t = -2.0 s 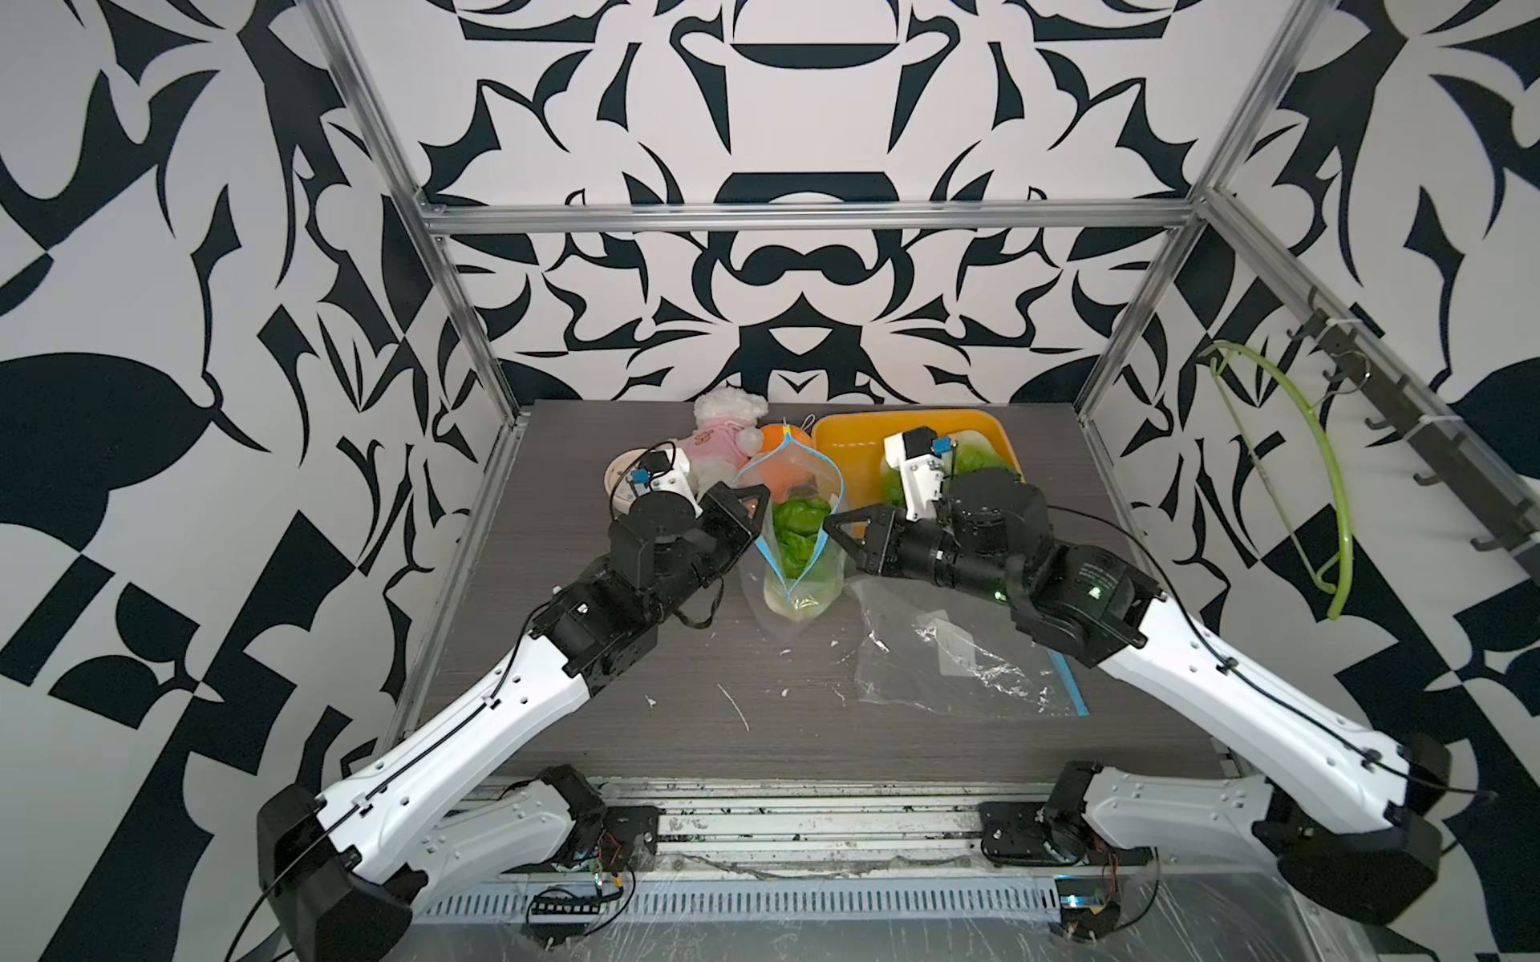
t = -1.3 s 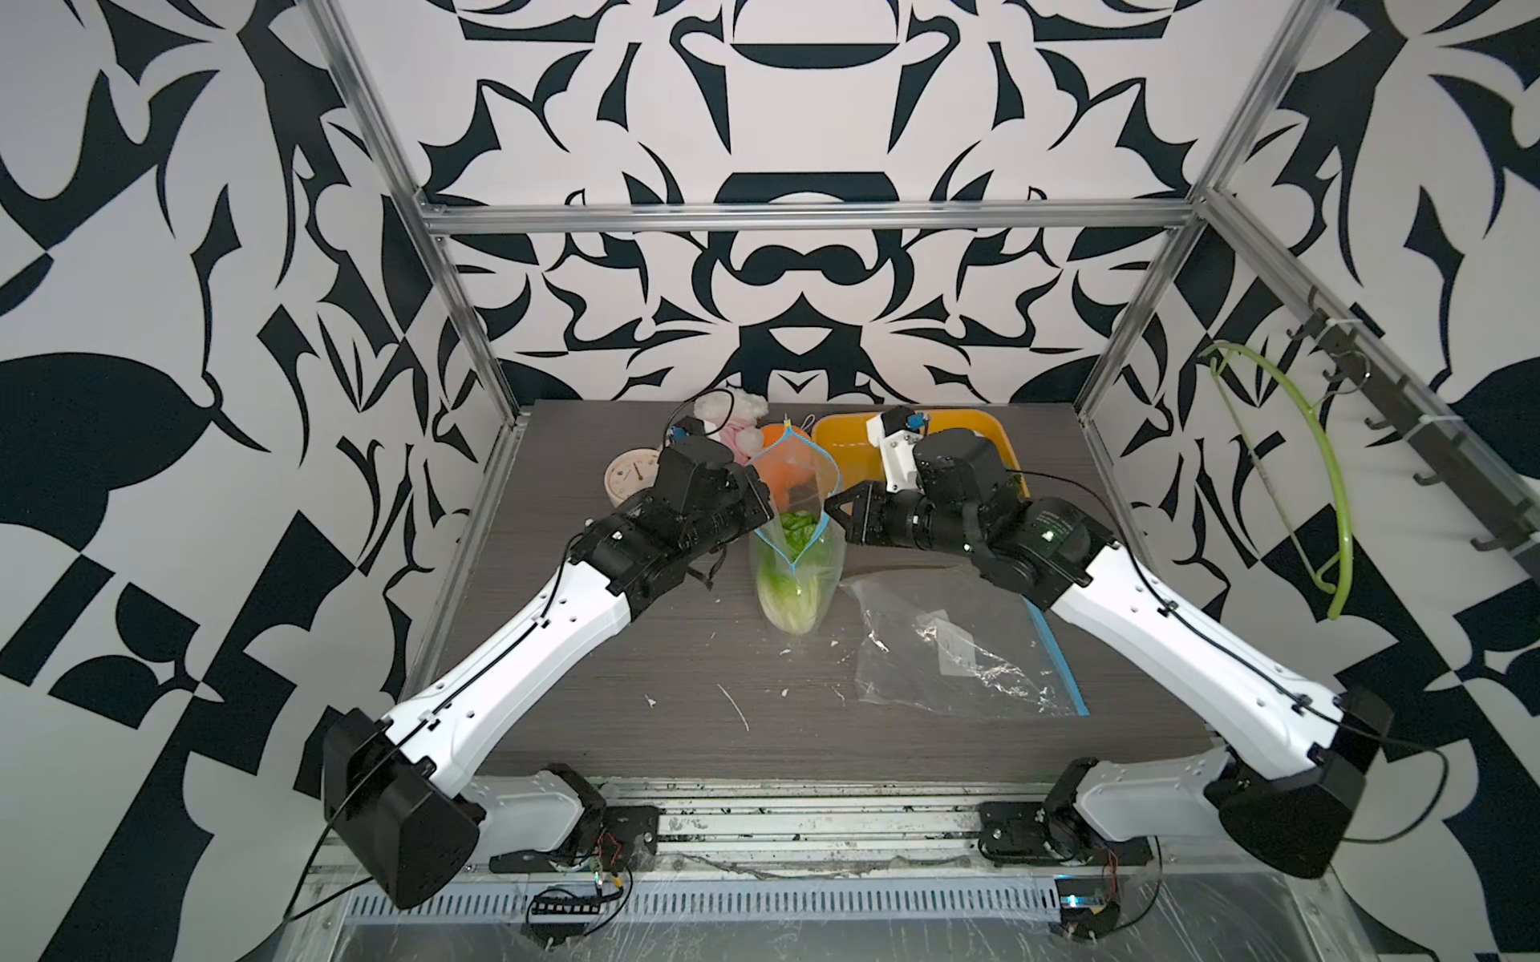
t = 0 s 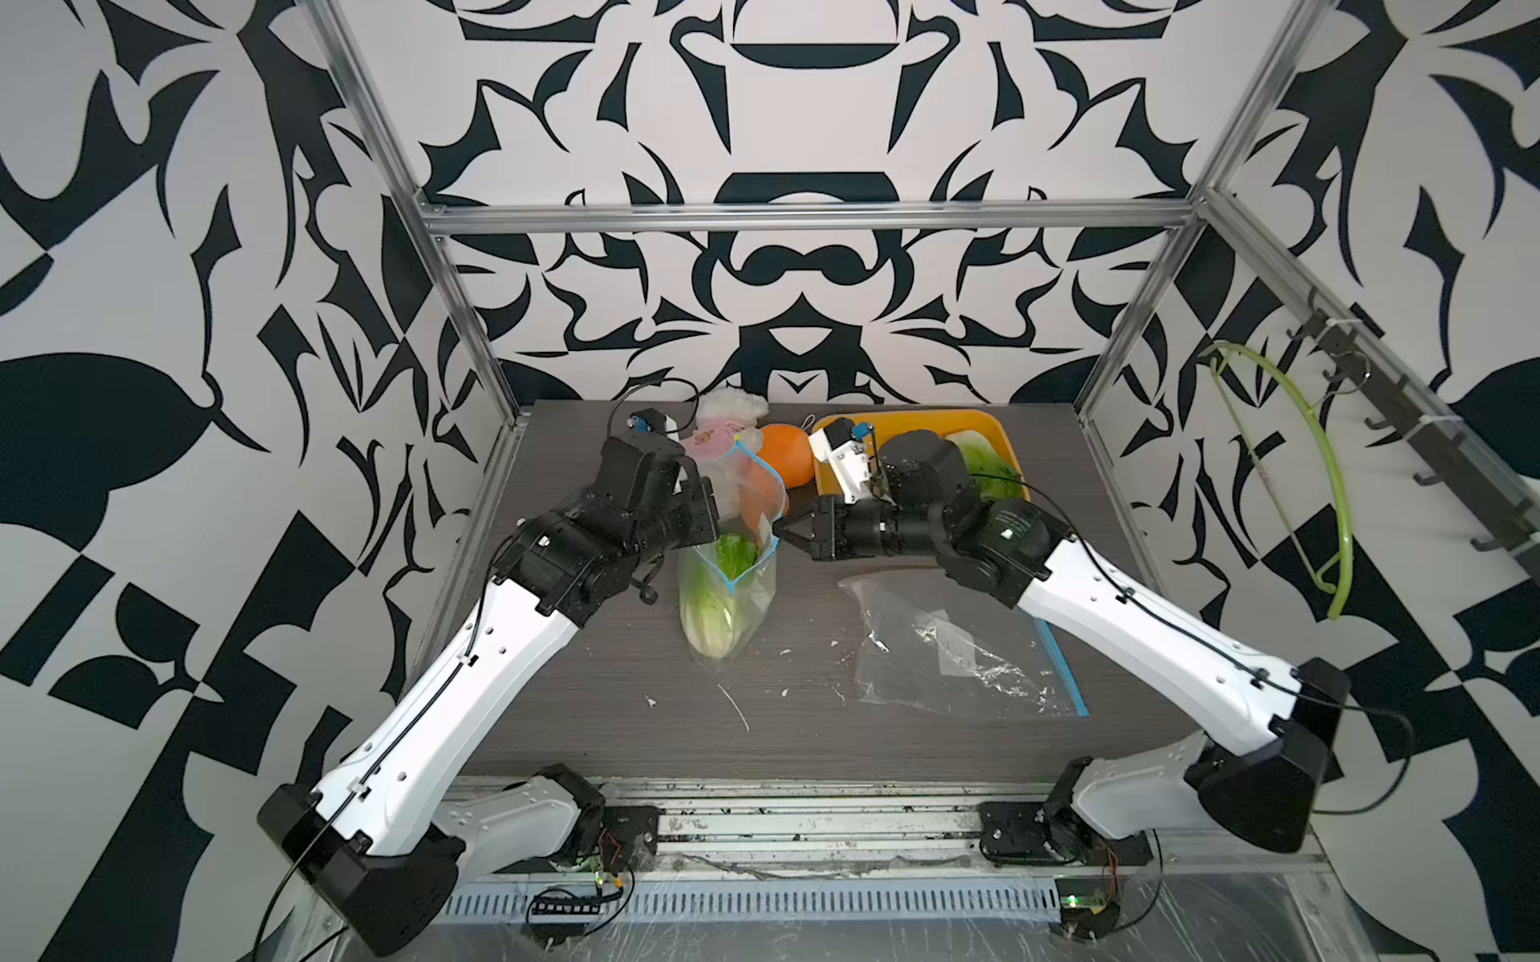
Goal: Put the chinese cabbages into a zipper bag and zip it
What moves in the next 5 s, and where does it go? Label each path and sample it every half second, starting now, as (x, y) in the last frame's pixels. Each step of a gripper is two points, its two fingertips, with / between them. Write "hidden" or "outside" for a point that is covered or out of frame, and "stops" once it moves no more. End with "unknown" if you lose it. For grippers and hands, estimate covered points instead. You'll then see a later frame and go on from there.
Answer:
clear zipper bag with yellow slider: (729, 548) (676, 563) (694, 571) (715, 577) stops
chinese cabbage: (719, 594) (657, 599) (664, 601) stops
robot's left gripper: (705, 498)/(705, 498) (665, 502)/(665, 502) (704, 513)/(704, 513) (734, 529)/(734, 529) (739, 535)/(739, 535) (739, 530)/(739, 530) (735, 528)/(735, 528) (734, 527)/(734, 527) (729, 524)/(729, 524) (715, 523)/(715, 523) (712, 531)/(712, 531)
robot's right gripper: (773, 526)/(773, 526) (720, 528)/(732, 528) (826, 511)/(850, 515) (883, 487)/(921, 501) (891, 478)/(923, 502) (887, 480)/(915, 505) (893, 466)/(917, 489) (904, 472)/(907, 474) (908, 468)/(908, 469) (916, 443)/(917, 443) (922, 436)/(923, 436)

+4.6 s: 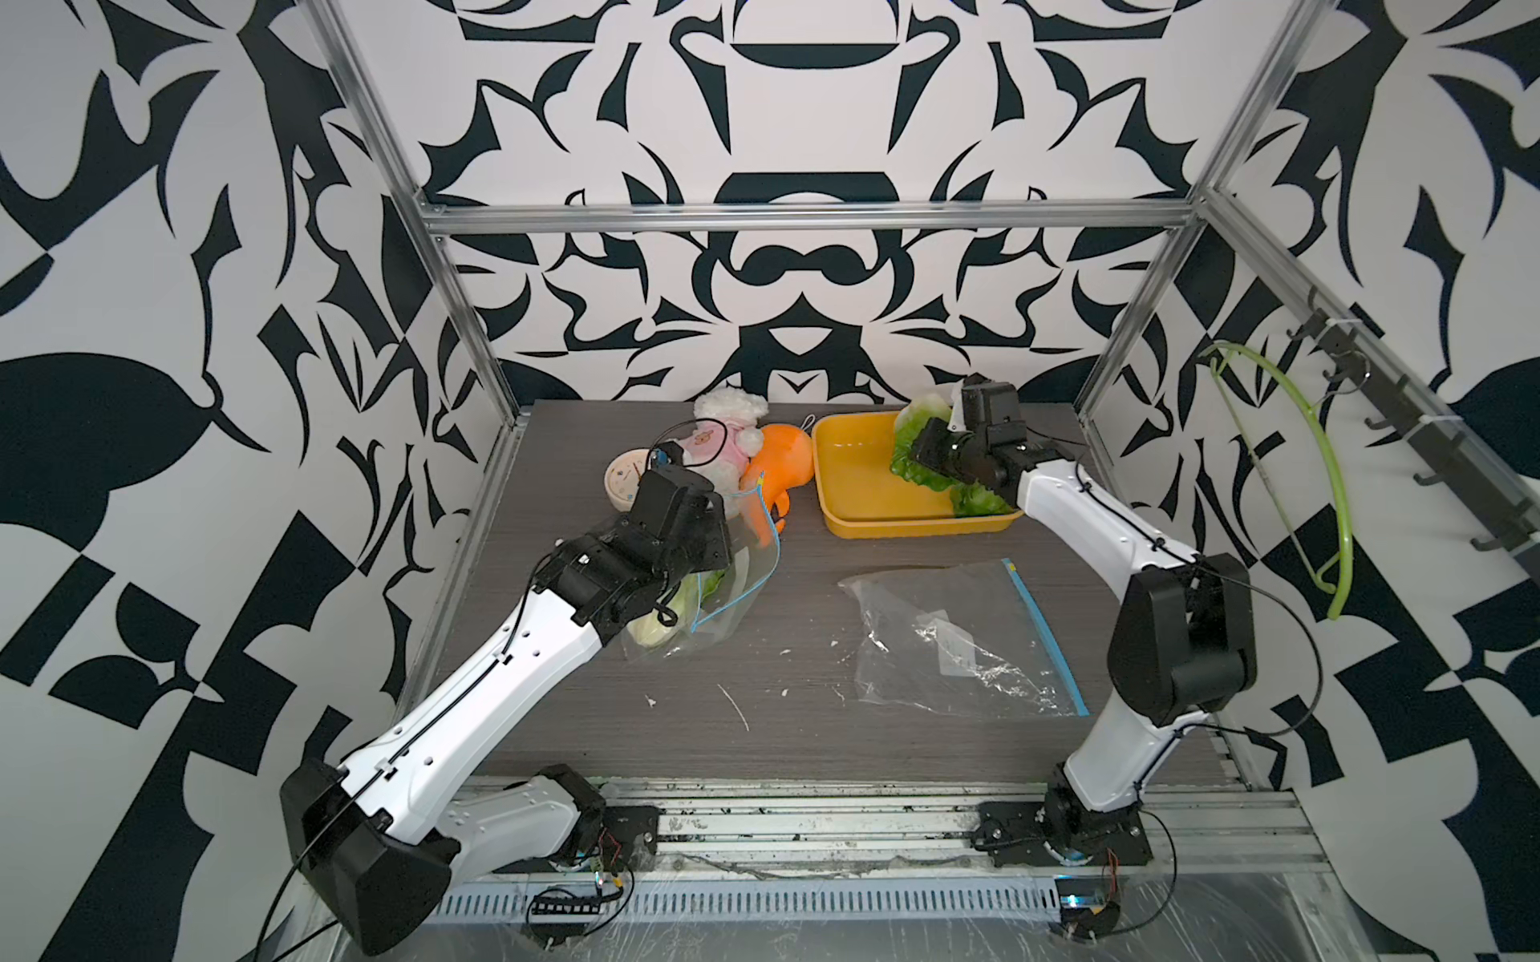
clear zipper bag with yellow slider: (705, 577) (711, 579) (717, 580) (721, 583) (718, 584) (717, 584) (724, 584) stops
chinese cabbage: (674, 604) (674, 605) (676, 605) (681, 604) (681, 604) (684, 603) (694, 600) stops
chinese cabbage: (924, 445) (923, 454) (906, 483) (858, 543) (819, 577) (807, 589) (797, 588) (786, 586) stops
robot's left gripper: (712, 526)/(712, 526) (717, 532)/(717, 532) (739, 541)/(739, 541) (748, 541)/(748, 541) (748, 537)/(748, 537) (767, 522)/(767, 522) (767, 520)/(767, 520) (765, 524)/(765, 524) (767, 521)/(767, 521) stops
robot's right gripper: (917, 440)/(918, 441) (923, 441)/(924, 441) (914, 494)/(915, 494) (862, 564)/(863, 563) (836, 595)/(837, 594) (811, 595)/(812, 594) (808, 601)/(809, 600) (787, 603)/(794, 594) (768, 595)/(785, 578) (870, 581)/(893, 573) (824, 603)/(840, 604)

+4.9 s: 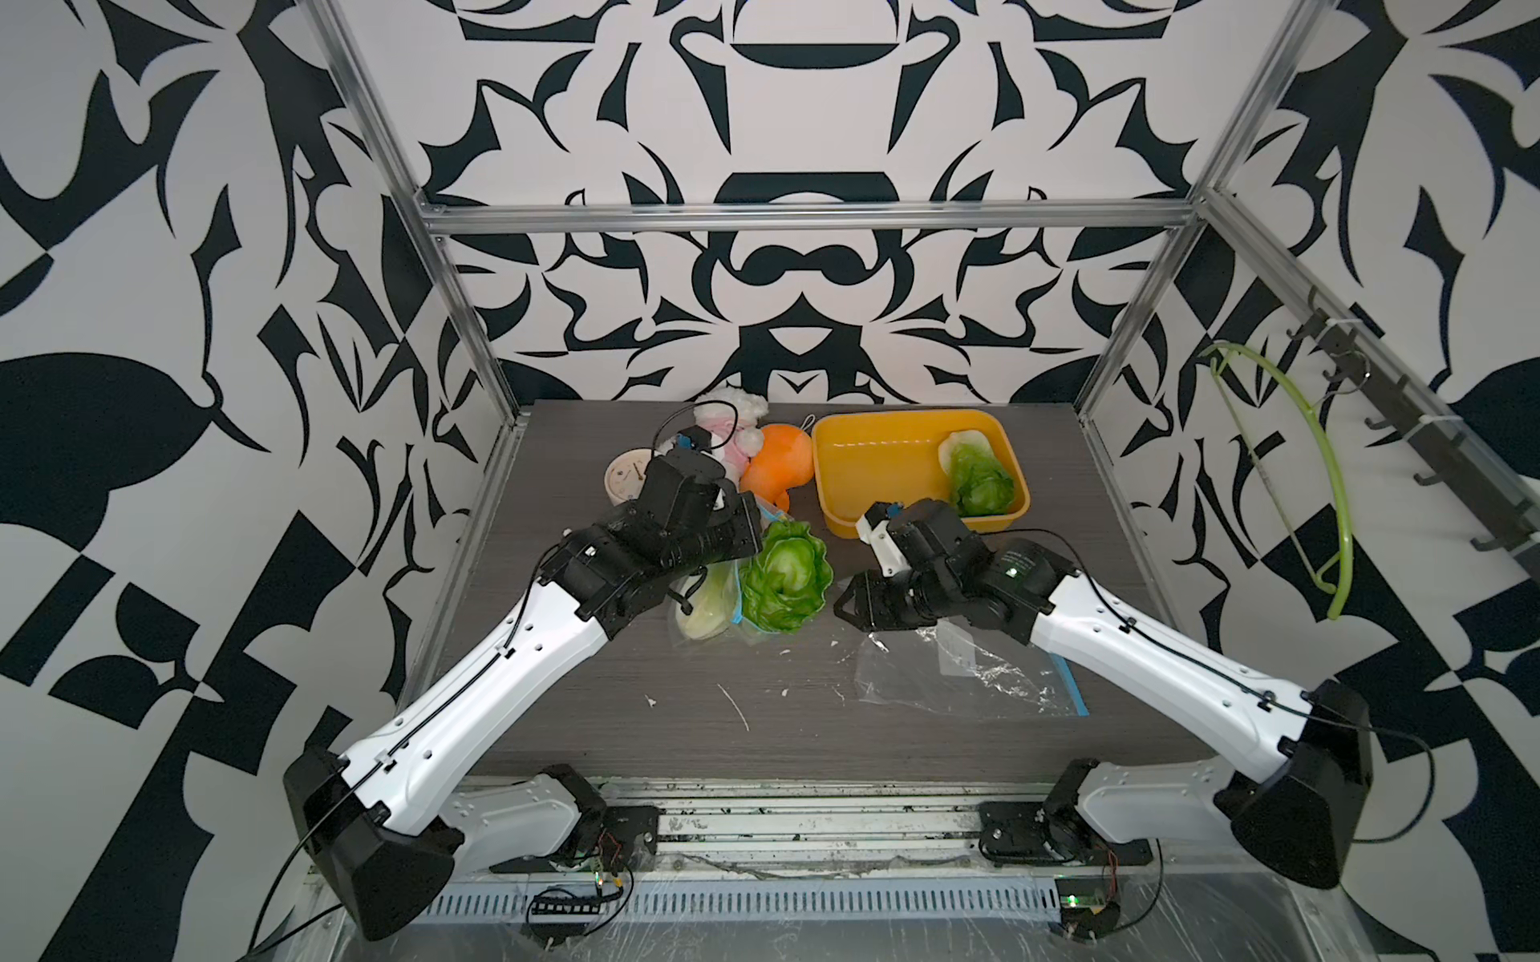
clear zipper bag with yellow slider: (736, 582) (733, 581) (729, 580) (727, 579) (724, 577) (731, 575) (772, 560) stops
chinese cabbage: (705, 596) (703, 595) (700, 594) (697, 591) (693, 587) (702, 587) (765, 606) (762, 602) stops
chinese cabbage: (782, 577) (776, 578) (770, 580) (770, 583) (770, 587) (774, 582) (770, 541) (775, 536) (780, 532) stops
robot's right gripper: (830, 608)/(847, 608) (809, 592)/(822, 596) (803, 594)/(817, 599) (791, 589)/(804, 595) (790, 600)/(805, 606) (793, 595)/(793, 595) (814, 523)/(814, 523) (831, 504)/(831, 504) (806, 528)/(839, 521) (761, 610)/(800, 597) (757, 589)/(783, 585)

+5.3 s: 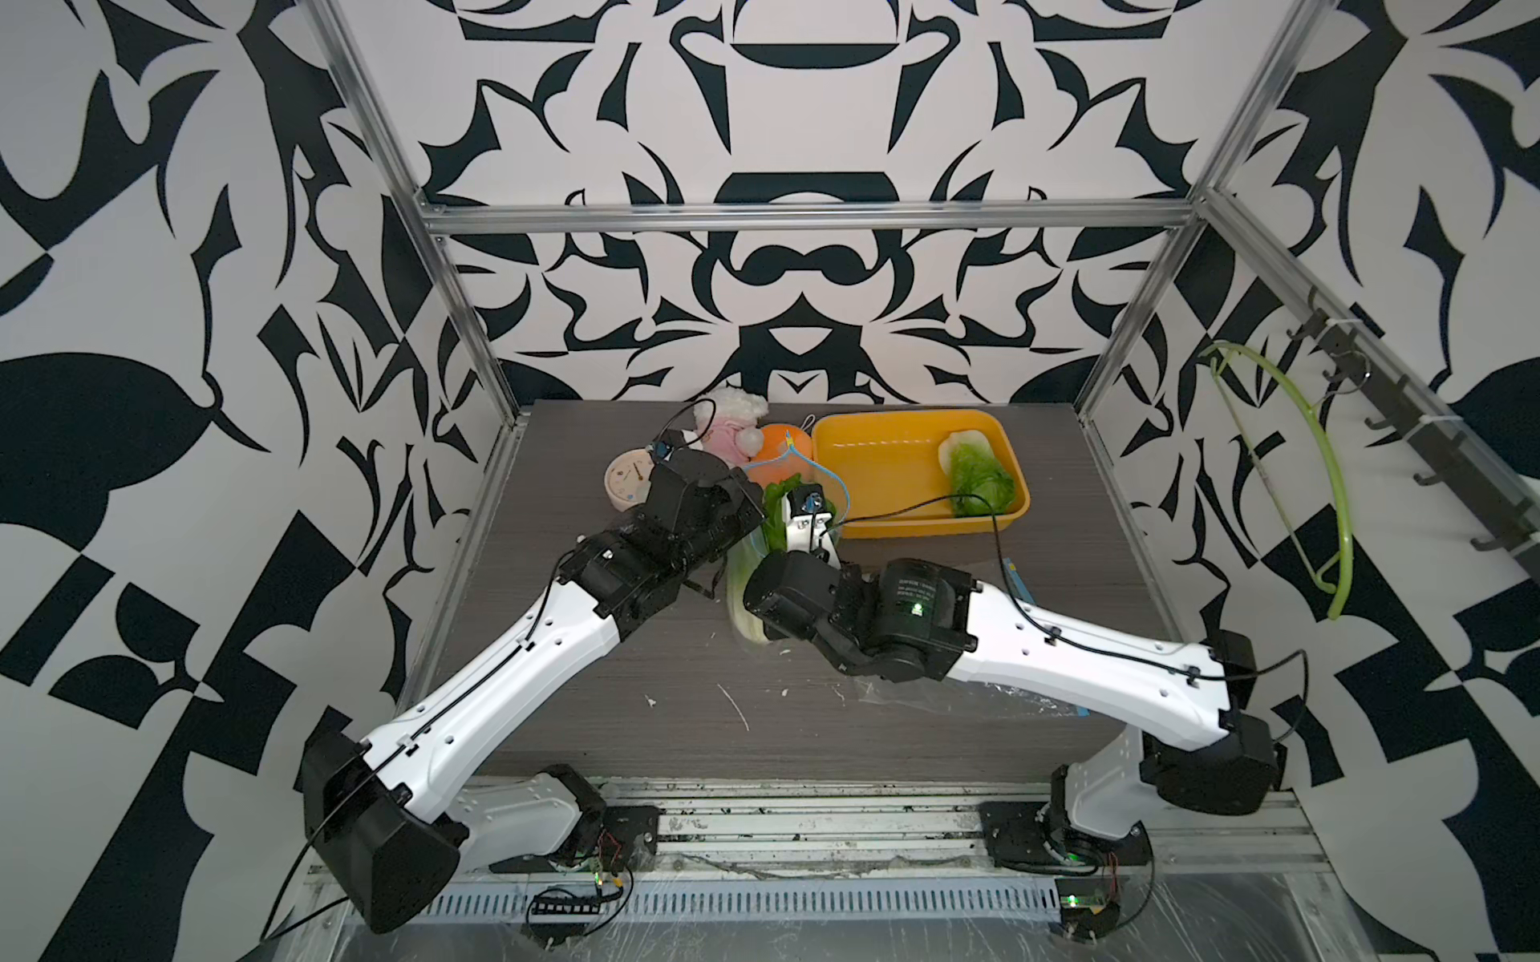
clear zipper bag with yellow slider: (777, 551) (775, 543) (769, 541) (777, 546) (804, 553) (804, 558) (801, 563) (801, 565) (810, 575) (828, 595) (831, 597)
chinese cabbage: (756, 594) (756, 594) (763, 606) (796, 616) (806, 620) (806, 625) (804, 628) (801, 635) (816, 648) (835, 664) (835, 664)
chinese cabbage: (784, 527) (784, 521) (771, 518) (768, 524) (794, 536) (794, 541) (792, 544) (796, 546) (803, 555) (819, 571) (821, 575)
flat clear zipper bag: (962, 642) (962, 642) (962, 642) (962, 642) (967, 642) (967, 642) (967, 642) (967, 642) (976, 640) (994, 642) (994, 642)
robot's left gripper: (762, 490)/(762, 490) (759, 488)/(759, 488) (718, 488)/(743, 466) (609, 497)/(649, 473) (629, 527)/(675, 528) (675, 487)/(705, 503) (730, 470)/(742, 487) (749, 474)/(752, 480) (728, 478)/(728, 478) (696, 508)/(715, 528) (728, 487)/(744, 509)
robot's right gripper: (773, 574)/(779, 573) (783, 563)/(783, 563) (784, 534)/(784, 534) (796, 491)/(796, 491) (862, 522)/(862, 521) (855, 540)/(855, 540) (851, 543)/(851, 543) (850, 544)/(850, 544) (849, 523)/(849, 523) (871, 541)/(871, 540) (895, 552)/(895, 552)

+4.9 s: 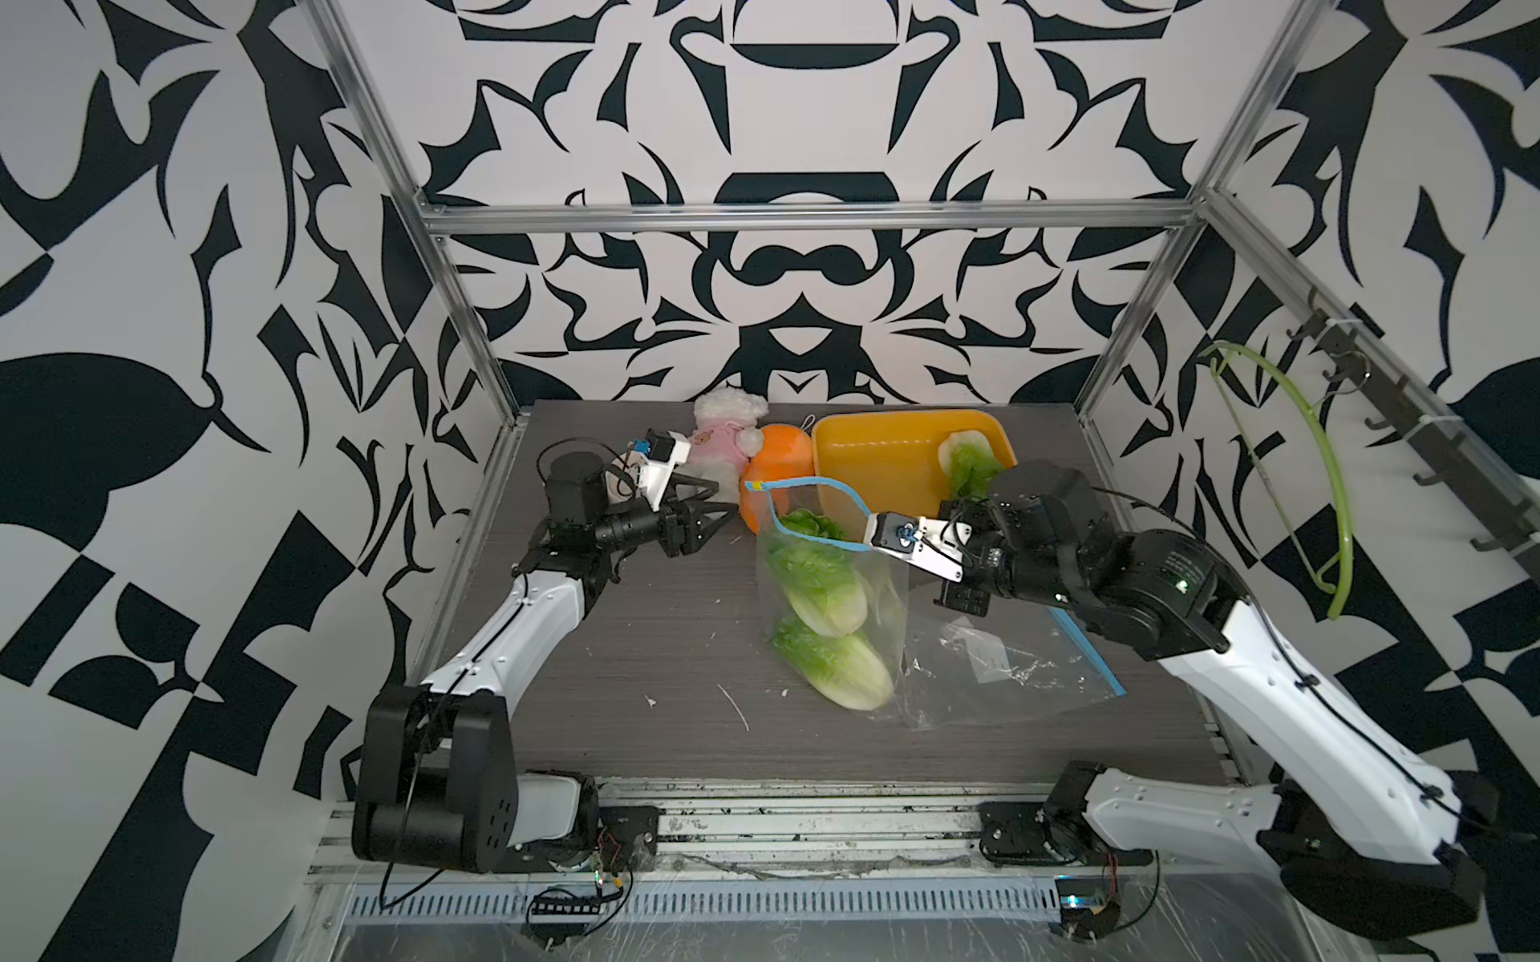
clear zipper bag with yellow slider: (830, 596) (835, 599) (835, 599) (826, 583) (812, 587) (806, 592) (805, 592) (804, 592) (784, 594) (782, 592) (784, 575)
chinese cabbage: (835, 664) (837, 666) (837, 671) (812, 646) (789, 636) (782, 635) (780, 636) (778, 637) (750, 635) (747, 635) (760, 623)
chinese cabbage: (821, 575) (823, 577) (825, 580) (804, 569) (790, 572) (787, 575) (787, 575) (787, 575) (773, 575) (770, 571) (772, 558)
robot's left gripper: (719, 487)/(737, 509) (754, 498)/(763, 519) (775, 505)/(777, 509) (762, 506)/(762, 506) (747, 521)/(747, 521) (750, 527)/(750, 527) (749, 528)/(749, 528) (748, 526)/(748, 526) (743, 524)/(743, 524) (734, 517)/(734, 517) (713, 505)/(713, 505)
robot's right gripper: (891, 547)/(892, 546) (898, 560)/(898, 559) (898, 561)/(898, 561) (885, 553)/(894, 519) (782, 518)/(791, 482) (745, 523)/(748, 493) (737, 522)/(737, 506) (736, 518)/(736, 514) (739, 517)/(739, 513) (752, 514)/(752, 510) (794, 508)/(794, 504)

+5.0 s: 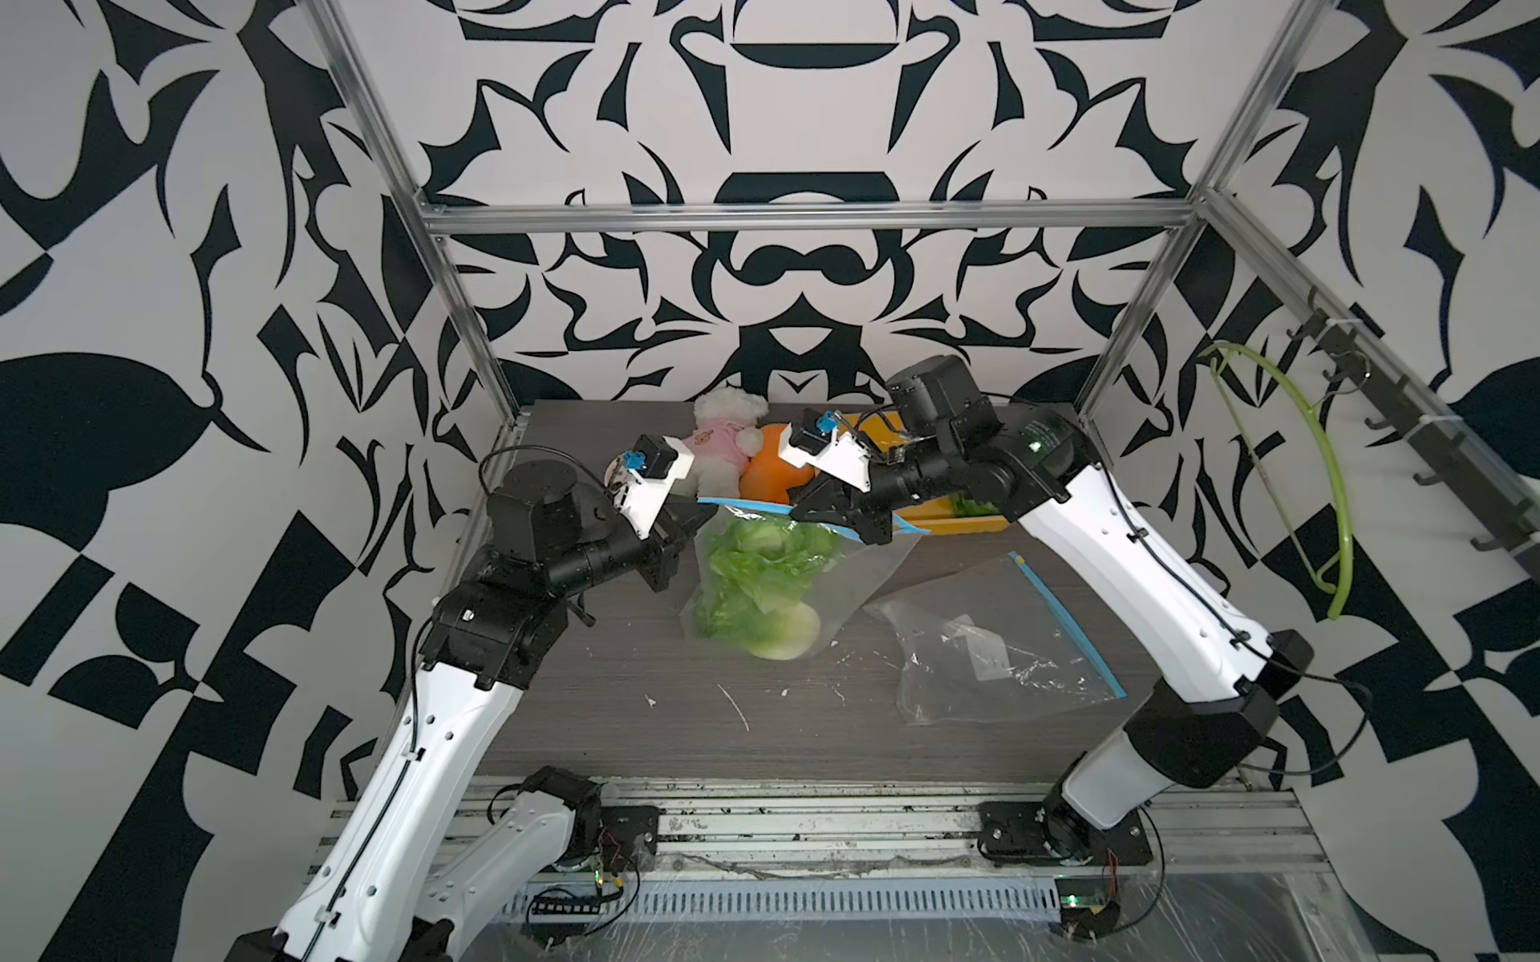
clear zipper bag with yellow slider: (784, 575) (777, 570) (758, 560) (691, 555) (626, 566) (595, 580) stops
chinese cabbage: (760, 623) (763, 620) (741, 608) (673, 608) (596, 604) (553, 604) stops
chinese cabbage: (772, 558) (760, 553) (734, 544) (681, 530) (640, 543) (627, 563) (636, 576) stops
robot's left gripper: (713, 505)/(713, 505) (692, 500)/(692, 500) (672, 493)/(672, 493) (637, 485)/(637, 485) (537, 457)/(537, 457) (711, 609)/(711, 609) (656, 636)/(681, 631) (651, 625)/(696, 608) (789, 635)/(848, 627) (885, 620)/(941, 608) (904, 632)/(919, 628)
robot's right gripper: (794, 508)/(794, 504) (836, 511)/(836, 507) (854, 515)/(855, 513) (850, 509)/(866, 488) (800, 521)/(822, 504) (841, 501)/(872, 500) (870, 512)/(909, 516) (888, 509)/(940, 514) (890, 517)/(944, 522) (926, 523)/(982, 528) (938, 523)/(994, 529)

